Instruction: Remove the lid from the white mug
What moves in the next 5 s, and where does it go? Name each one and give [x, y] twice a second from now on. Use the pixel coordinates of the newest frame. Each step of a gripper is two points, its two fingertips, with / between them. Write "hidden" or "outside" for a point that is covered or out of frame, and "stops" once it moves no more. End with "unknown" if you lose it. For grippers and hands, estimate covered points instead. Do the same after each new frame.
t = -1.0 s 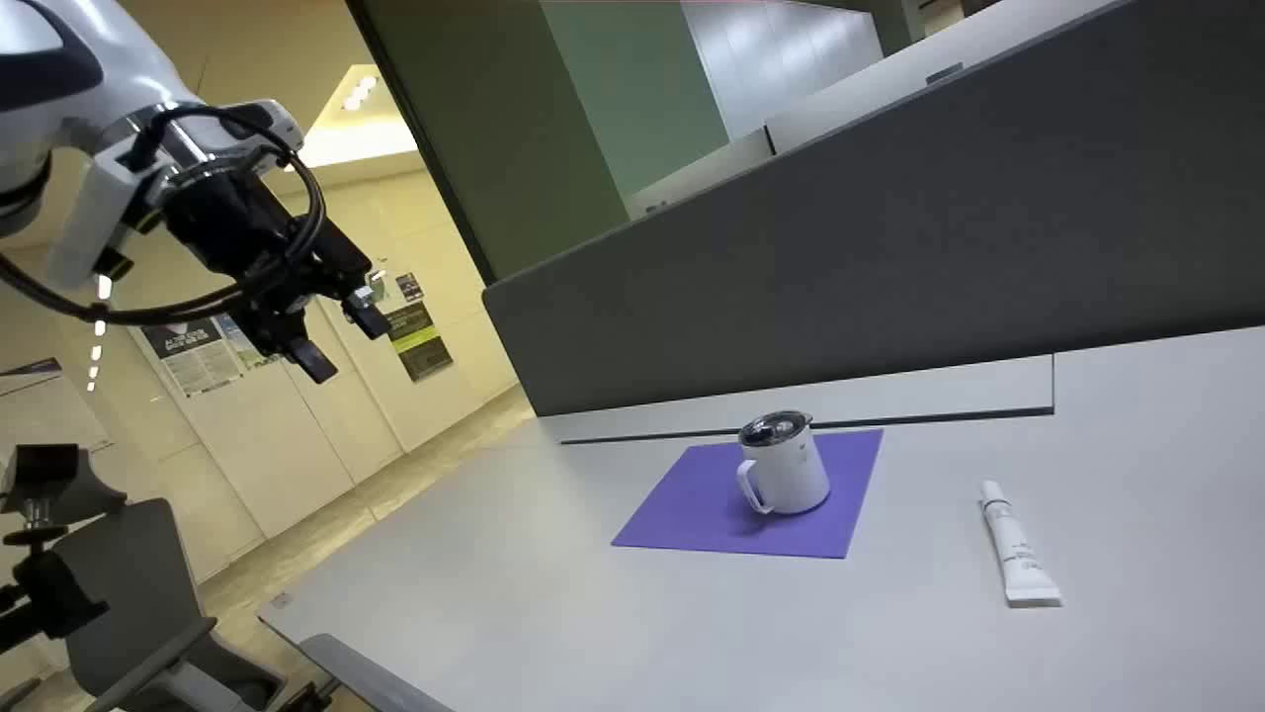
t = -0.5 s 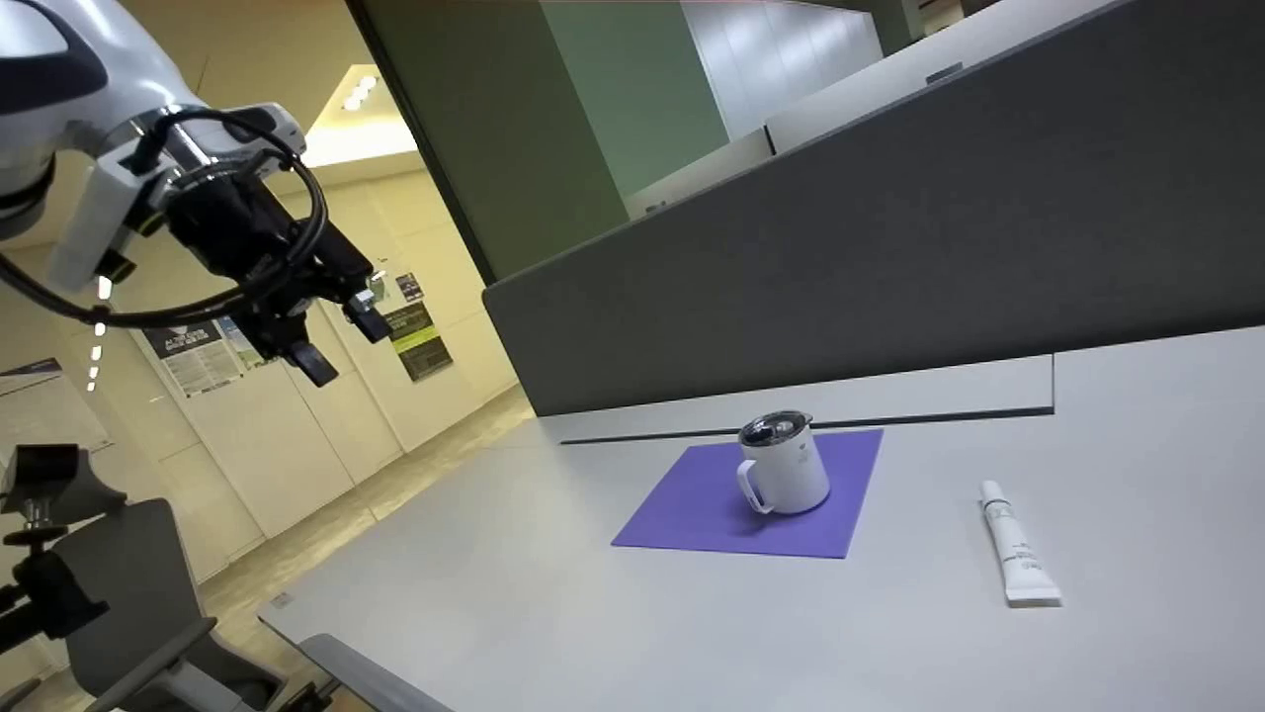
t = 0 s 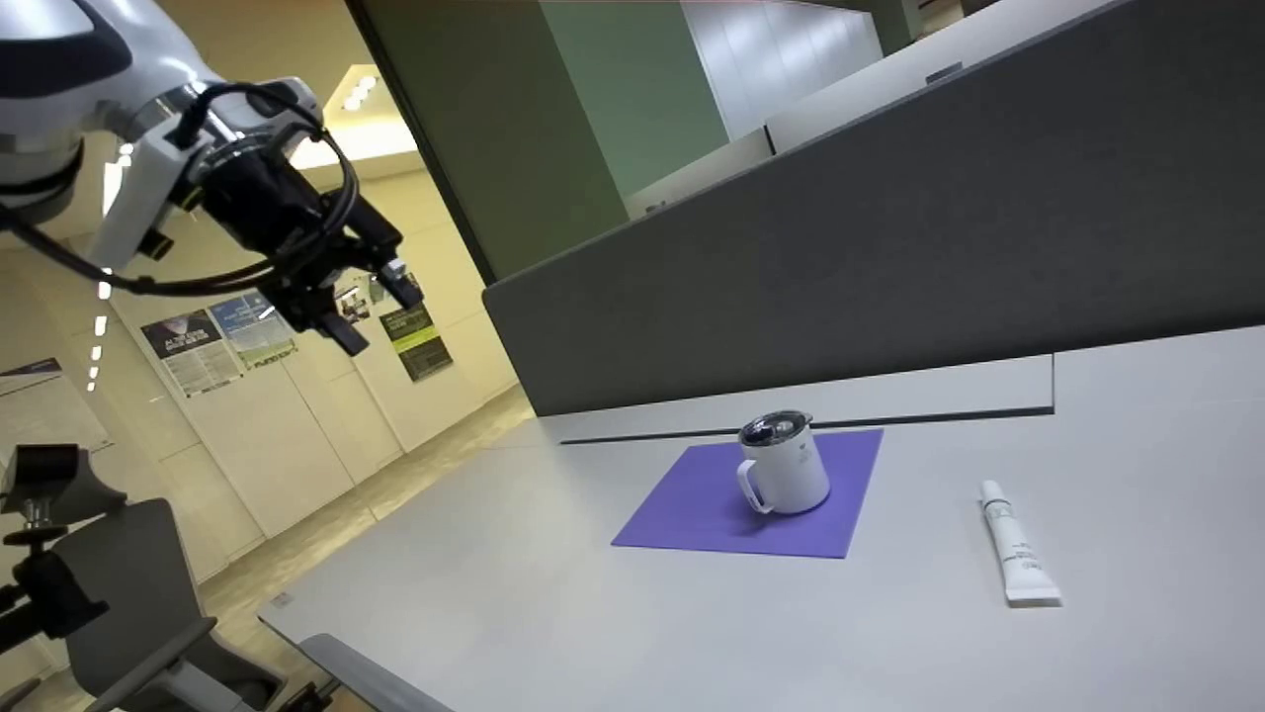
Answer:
gripper: [411, 305]/[361, 349] [551, 261]/[512, 293] [637, 266]/[627, 273] [647, 273]/[647, 273] [654, 279]/[653, 279] [705, 337]/[705, 337] [718, 345]/[718, 346] [740, 358]/[739, 358] [775, 407]/[774, 407] [771, 420]/[771, 420] [763, 428]/[762, 428]

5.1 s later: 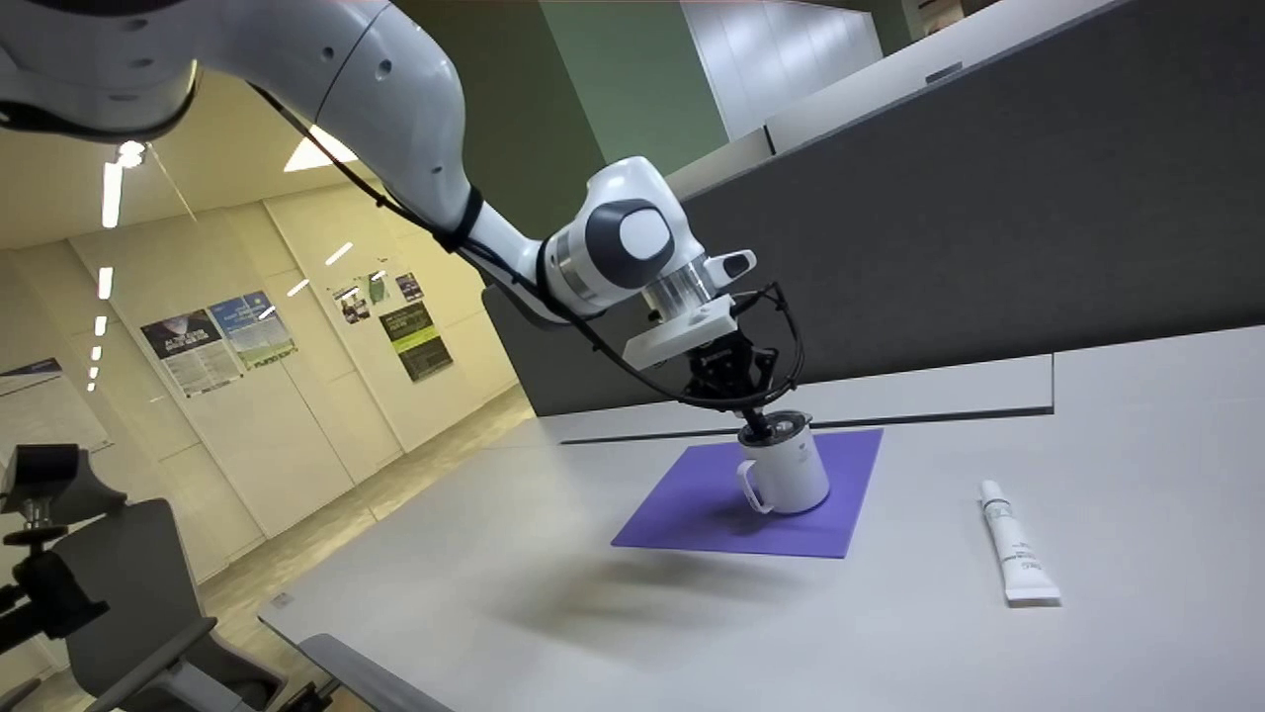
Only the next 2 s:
gripper: [763, 428]/[763, 428] [765, 428]/[765, 428] [771, 425]/[771, 425] [770, 419]/[770, 419] [757, 351]/[733, 360]

